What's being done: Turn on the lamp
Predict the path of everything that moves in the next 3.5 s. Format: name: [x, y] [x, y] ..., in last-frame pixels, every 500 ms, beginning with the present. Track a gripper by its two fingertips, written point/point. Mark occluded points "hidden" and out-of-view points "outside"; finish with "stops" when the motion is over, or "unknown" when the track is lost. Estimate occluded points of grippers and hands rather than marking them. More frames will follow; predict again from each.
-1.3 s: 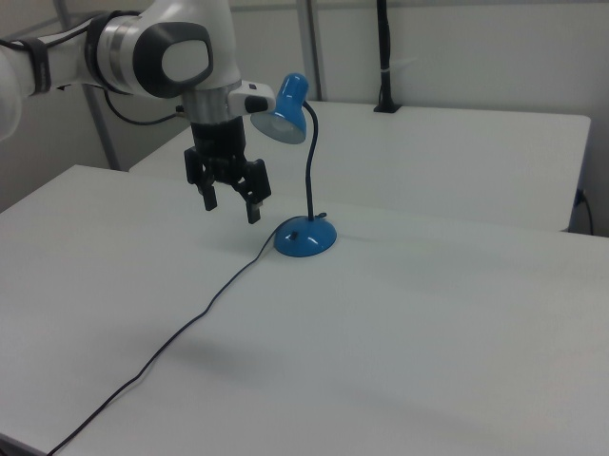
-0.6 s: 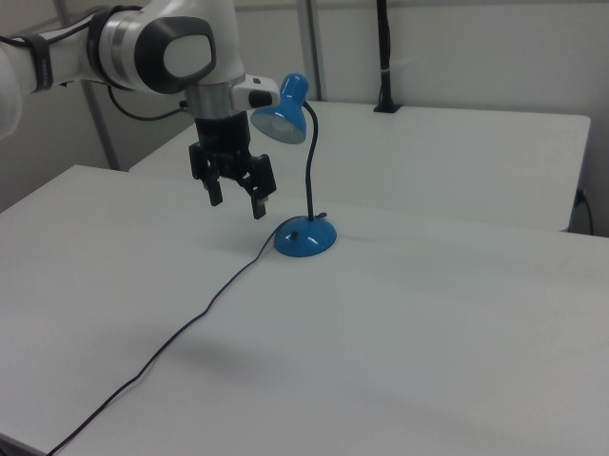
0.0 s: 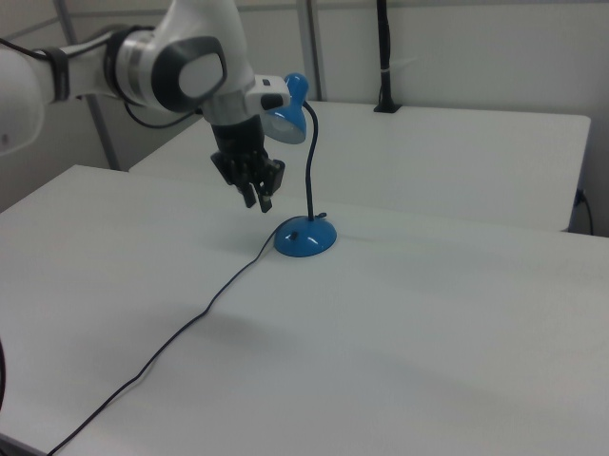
gripper: [269, 210]/[253, 206] [278, 214]/[278, 214] [285, 223]/[285, 223] [292, 230]/[292, 230] [297, 231]/[297, 230] [298, 222]/[298, 222] [266, 216]/[266, 215] [247, 215]/[223, 208]

